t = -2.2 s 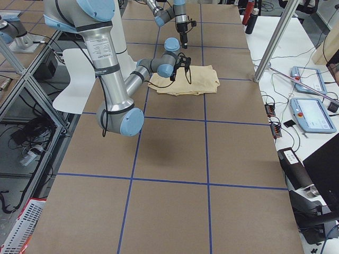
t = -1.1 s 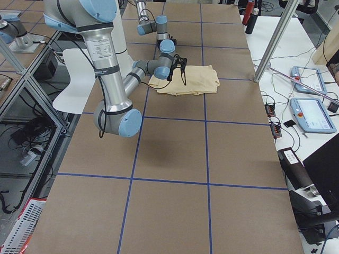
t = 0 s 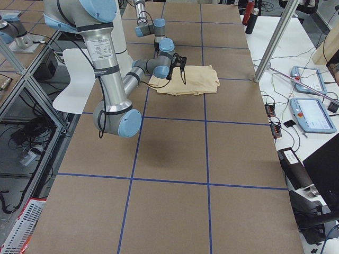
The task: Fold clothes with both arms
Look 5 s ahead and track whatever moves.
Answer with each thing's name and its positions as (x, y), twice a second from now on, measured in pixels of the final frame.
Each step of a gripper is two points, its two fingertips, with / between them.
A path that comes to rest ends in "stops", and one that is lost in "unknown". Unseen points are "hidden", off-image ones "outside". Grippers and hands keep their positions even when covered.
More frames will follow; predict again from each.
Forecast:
robot's right gripper: (174, 67)/(170, 79) (173, 67)/(170, 79) (173, 66)/(170, 78) (173, 66)/(170, 78) (172, 68)/(168, 79) (167, 72)/(161, 81) (162, 78)/(155, 86) (159, 81)/(153, 88) (159, 81)/(153, 89) (162, 81)/(155, 88) (164, 82)/(157, 88)

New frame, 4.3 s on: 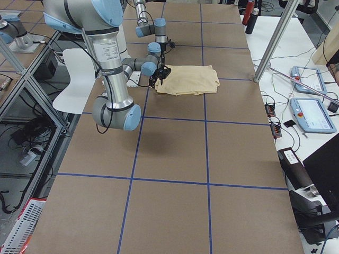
robot's left gripper: (162, 69)/(162, 69) (162, 69)/(162, 69) (162, 69)/(162, 69) (162, 69)/(162, 69) (162, 69)/(162, 70) (162, 69)/(162, 70) (162, 69)/(162, 69) (161, 67)/(161, 67) (157, 64)/(157, 64) (152, 64)/(152, 64) (158, 58)/(158, 58)
robot's right gripper: (160, 81)/(154, 88) (164, 81)/(156, 88) (164, 83)/(156, 90) (162, 84)/(157, 89) (162, 85)/(156, 90) (160, 87)/(158, 88) (159, 85)/(159, 86) (159, 83)/(159, 83) (157, 81)/(157, 82) (151, 79)/(151, 80) (163, 78)/(162, 78)

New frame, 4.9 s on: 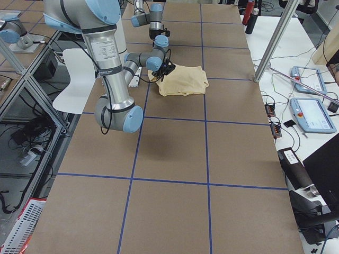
pale yellow shirt: (179, 78) (183, 78) (187, 79) (191, 79) stops
robot's left gripper: (155, 59)/(155, 59) (175, 55)/(175, 55) (190, 57)/(190, 57) (195, 61)/(195, 61) (198, 62)/(198, 62) (199, 63)/(199, 63) (200, 63)/(200, 63) (200, 62)/(201, 63) (203, 53)/(205, 55) (204, 43)/(205, 44) (204, 39)/(205, 40)
robot's right gripper: (159, 78)/(159, 79) (178, 73)/(177, 74) (190, 76)/(190, 76) (194, 79)/(194, 80) (198, 78)/(198, 79) (201, 80)/(200, 81) (202, 79)/(201, 80) (207, 79)/(202, 84) (210, 71)/(204, 80) (198, 65)/(193, 74) (186, 68)/(184, 77)

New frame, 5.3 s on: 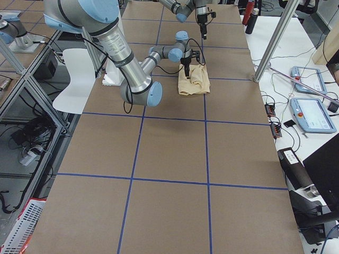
robot's left gripper: (203, 39)/(205, 40) (203, 39)/(205, 41) (203, 39)/(204, 41) (203, 39)/(205, 40) (204, 37)/(206, 39) (205, 37)/(206, 38) (205, 37)/(206, 38) (205, 37)/(206, 38) (205, 36)/(207, 38) (207, 32)/(209, 33) (210, 24)/(211, 25)
robot's right gripper: (188, 71)/(188, 79) (192, 73)/(193, 80) (202, 70)/(203, 77) (211, 68)/(212, 76) (211, 63)/(212, 71) (201, 64)/(202, 71) (196, 65)/(196, 73) (198, 68)/(199, 76) (207, 68)/(208, 76) (214, 63)/(216, 71) (222, 59)/(224, 67)

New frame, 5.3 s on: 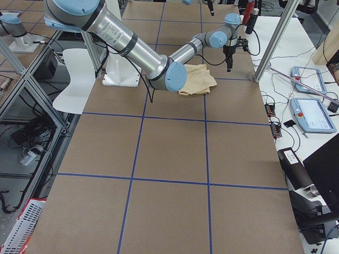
robot's left gripper: (212, 14)/(213, 16) outside/(216, 2) outside outside/(209, 1) outside outside outside stops
robot's right gripper: (227, 63)/(229, 72) (234, 81)/(237, 92) (226, 102)/(229, 114) (223, 120)/(227, 132) (224, 128)/(226, 142) (211, 145)/(213, 162) (194, 158)/(195, 177) (185, 162)/(185, 181) stops

